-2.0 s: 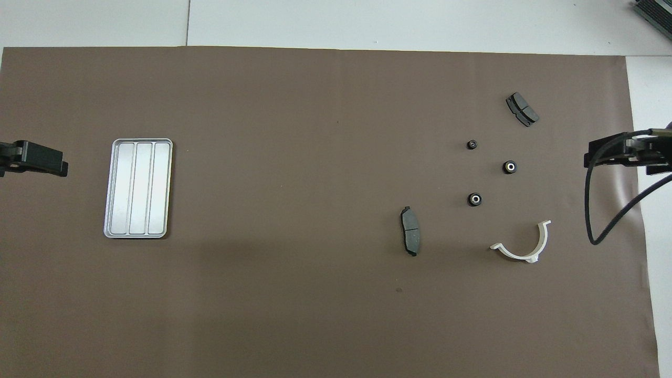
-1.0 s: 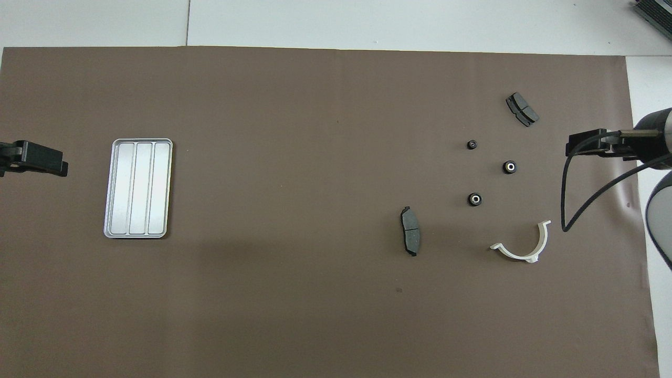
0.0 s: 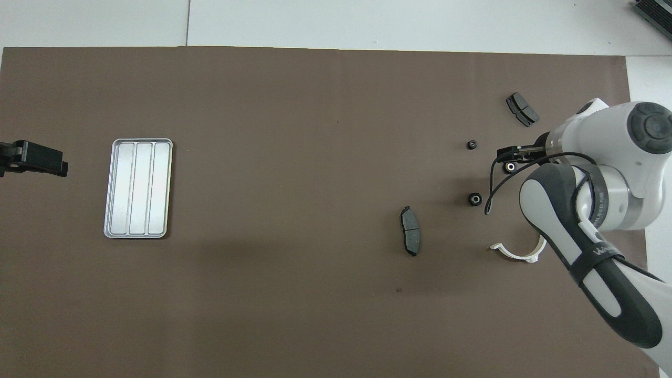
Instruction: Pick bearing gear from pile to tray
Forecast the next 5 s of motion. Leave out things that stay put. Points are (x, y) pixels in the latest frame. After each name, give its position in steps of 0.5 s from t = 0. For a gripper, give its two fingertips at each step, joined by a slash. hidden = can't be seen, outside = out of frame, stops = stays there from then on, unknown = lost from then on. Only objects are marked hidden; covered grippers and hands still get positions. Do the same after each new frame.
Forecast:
black bearing gear: (509, 167) (509, 167) (509, 167) hidden hidden hidden hidden hidden (315, 184) stops
robot's left gripper: (59, 168)/outside (59, 168)/outside (56, 168)/outside (55, 168)/outside (55, 168)/outside (55, 168)/outside (55, 168)/outside (55, 168)/outside (50, 169)/outside (115, 157)/(60, 154) (199, 143)/(151, 141)
robot's right gripper: (543, 157)/(504, 157) (535, 172)/(498, 174) (524, 172)/(501, 172) (519, 168)/(506, 169) (518, 165)/(505, 165) (441, 154)/(427, 151) (346, 178)/(333, 173) (323, 189)/(309, 183) (364, 162)/(329, 148) (460, 126)/(420, 118) (506, 125)/(465, 121)

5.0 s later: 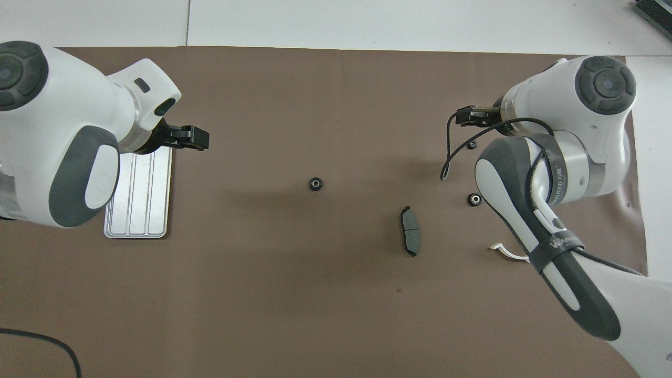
robot's left gripper: (200, 143)/(153, 141) (243, 145)/(202, 144) (286, 148)/(247, 145) (305, 146)/(268, 143) (306, 151)/(273, 148) (304, 154)/(281, 151) (307, 155)/(284, 152) (310, 150)/(287, 149) (314, 152)/(291, 151) (327, 173)/(304, 172) (337, 186)/(313, 186)
robot's right gripper: (507, 125)/(465, 122) (524, 135)/(483, 135) (513, 161)/(475, 162) (495, 183)/(459, 186) (492, 188)/(462, 191) (490, 192)/(465, 195) (490, 195)/(464, 198) (489, 199)/(465, 201) (483, 199)/(469, 200) (482, 194)/(468, 194) (457, 177)/(442, 175)

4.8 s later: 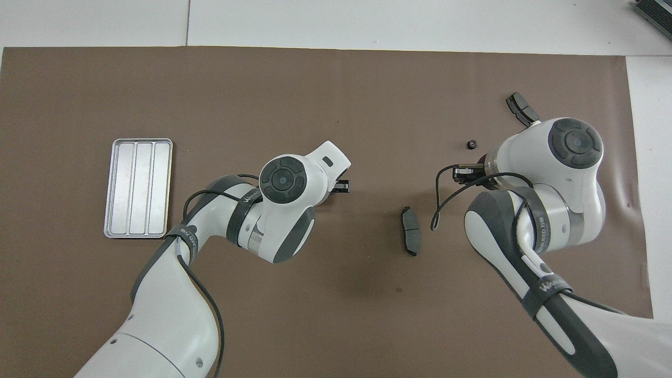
robot's left gripper: (336, 185)/(313, 184) (327, 186)/(314, 186) (312, 184)/(299, 184) (240, 168)/(225, 170) (144, 182)/(129, 183) (120, 198)/(106, 200) (121, 209)/(108, 210) (126, 210)/(112, 211) (134, 205)/(100, 207) (141, 177)/(100, 176) (216, 152)/(175, 150)
robot's right gripper: (477, 181)/(463, 180) (446, 178)/(432, 176) (448, 178)/(434, 175) (448, 177)/(434, 174) (398, 174)/(383, 173) (325, 173)/(311, 174) (316, 174)/(301, 175) (335, 164)/(298, 167) (422, 121)/(382, 119) (485, 127)/(448, 128) (494, 144)/(459, 147)

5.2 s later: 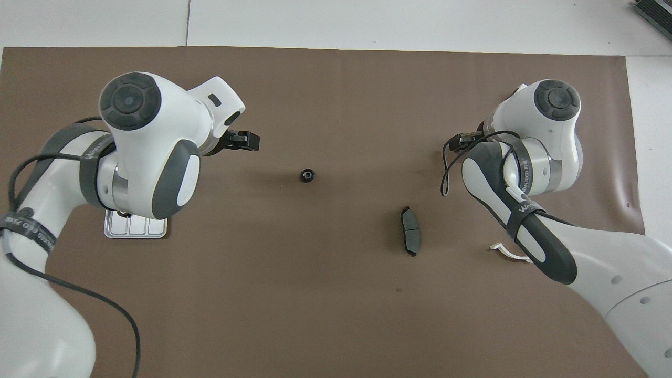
black bearing gear: (308, 175) (308, 175) (308, 175) hidden hidden hidden hidden hidden hidden hidden (125, 163)
robot's left gripper: (249, 143)/(208, 141) (296, 148)/(258, 145) (318, 155)/(282, 152) (325, 169)/(290, 166) (327, 172)/(294, 169) (314, 176)/(300, 175) (283, 162)/(269, 162) (211, 154)/(196, 155) (135, 153)/(121, 153) (128, 156)/(113, 157) (132, 161)/(107, 163)
robot's right gripper: (491, 144)/(458, 147) (482, 146)/(463, 148) (479, 148)/(466, 149) (476, 148)/(468, 149) (462, 141)/(453, 140) (433, 145)/(425, 143) (402, 153)/(394, 150) (329, 173)/(321, 170) (325, 178)/(308, 172) (386, 141)/(350, 130) (494, 120)/(451, 113)

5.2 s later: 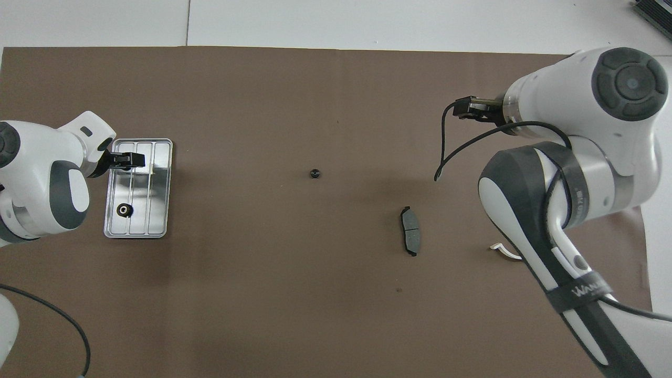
robot's left gripper: (138, 161)/(102, 163) (157, 147)/(118, 146) (193, 144)/(154, 143) (234, 145)/(194, 147) (276, 141)/(235, 141) (307, 142)/(268, 142) (314, 152)/(277, 153) (326, 162)/(292, 163) (326, 167)/(300, 167) stops
robot's right gripper: (511, 122)/(465, 114) (606, 144)/(549, 137) (640, 158)/(584, 153) (630, 169)/(575, 165) (631, 174)/(574, 171) (637, 179)/(579, 176) stops

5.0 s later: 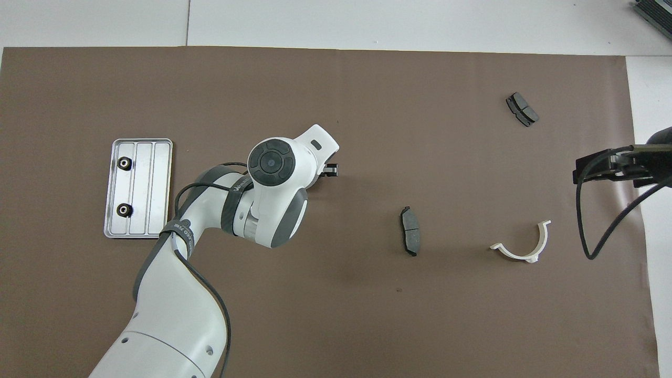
small black bearing gear: hidden hidden hidden hidden hidden hidden (146, 179) (145, 190) (148, 196) stops
robot's left gripper: (323, 169)/(304, 169) (320, 169)/(307, 169) (317, 169)/(308, 169) (313, 170)/(304, 171) (257, 150)/(247, 152) (182, 155)/(173, 157) (138, 176)/(128, 178) (143, 185)/(134, 188) (151, 188)/(138, 192) (151, 178)/(113, 185) (127, 165)/(82, 171)
robot's right gripper: (635, 180)/(578, 177) (635, 180)/(578, 177) (635, 180)/(578, 177) (635, 180)/(578, 177) (635, 180)/(578, 177) (635, 180)/(578, 177) (635, 180)/(578, 177) (637, 188)/(580, 184) (640, 187)/(582, 184) (654, 188)/(594, 185) (655, 188)/(594, 185)

